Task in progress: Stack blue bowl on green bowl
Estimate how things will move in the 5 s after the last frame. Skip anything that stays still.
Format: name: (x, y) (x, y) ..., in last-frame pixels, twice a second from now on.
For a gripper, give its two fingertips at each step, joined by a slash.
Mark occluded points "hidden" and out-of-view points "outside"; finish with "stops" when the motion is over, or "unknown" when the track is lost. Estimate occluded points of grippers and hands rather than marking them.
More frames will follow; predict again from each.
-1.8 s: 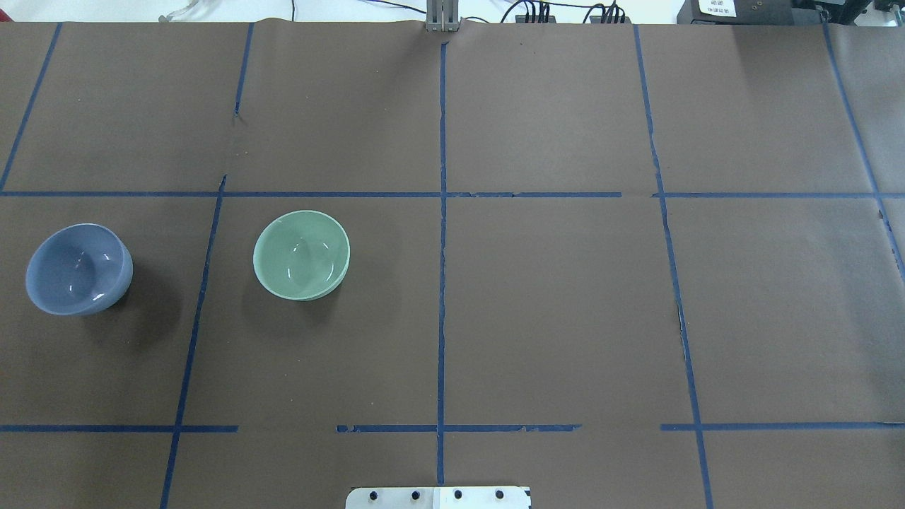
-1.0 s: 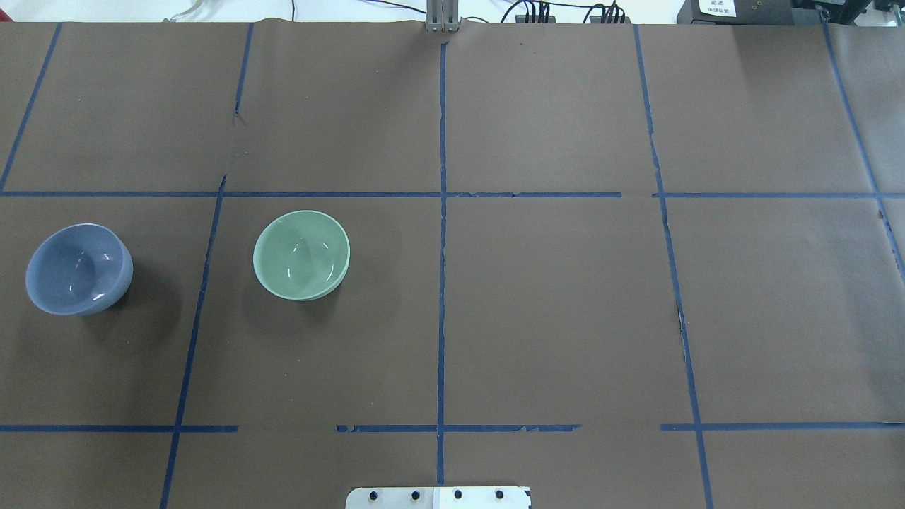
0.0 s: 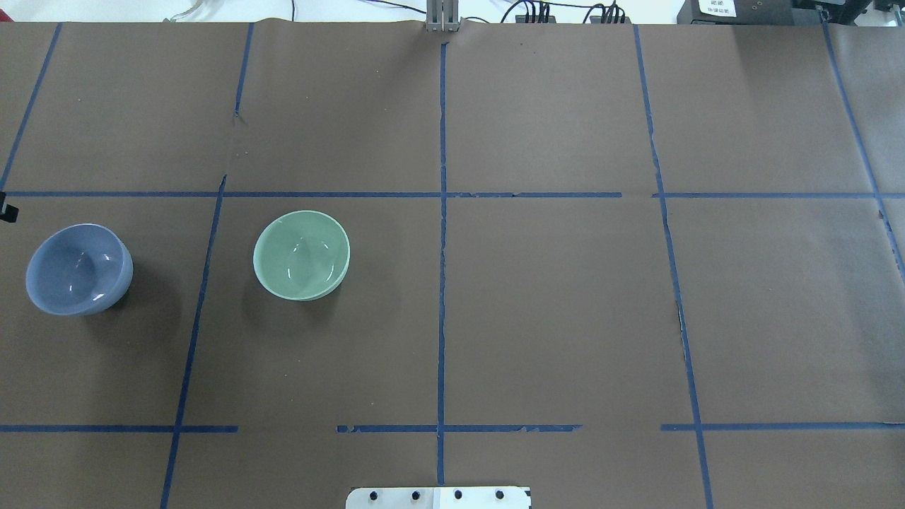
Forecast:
blue bowl: (79, 270) (79, 270) (79, 270) (79, 270) (68, 274) (26, 253) (2, 227) (52, 213) (120, 215) (190, 222) (261, 229)
black robot gripper: (16, 215)/(0, 222) (41, 240)/(12, 247) (64, 265)/(25, 272) (49, 271)/(37, 274) (38, 276)/(28, 279) outside outside (21, 219)/(11, 223) (75, 225)/(66, 229) (149, 232)/(141, 236) (223, 239)/(216, 243)

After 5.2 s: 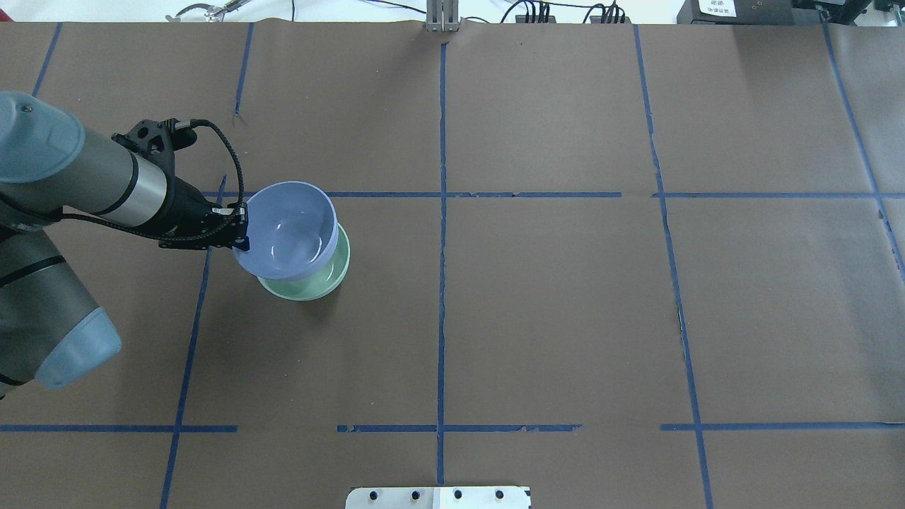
blue bowl: (286, 232) (289, 242) (298, 252) stops
black robot gripper: (249, 242)/(242, 246) (250, 246)/(243, 250) (263, 239)/(227, 248) (263, 229)/(226, 236) outside outside outside outside outside outside outside

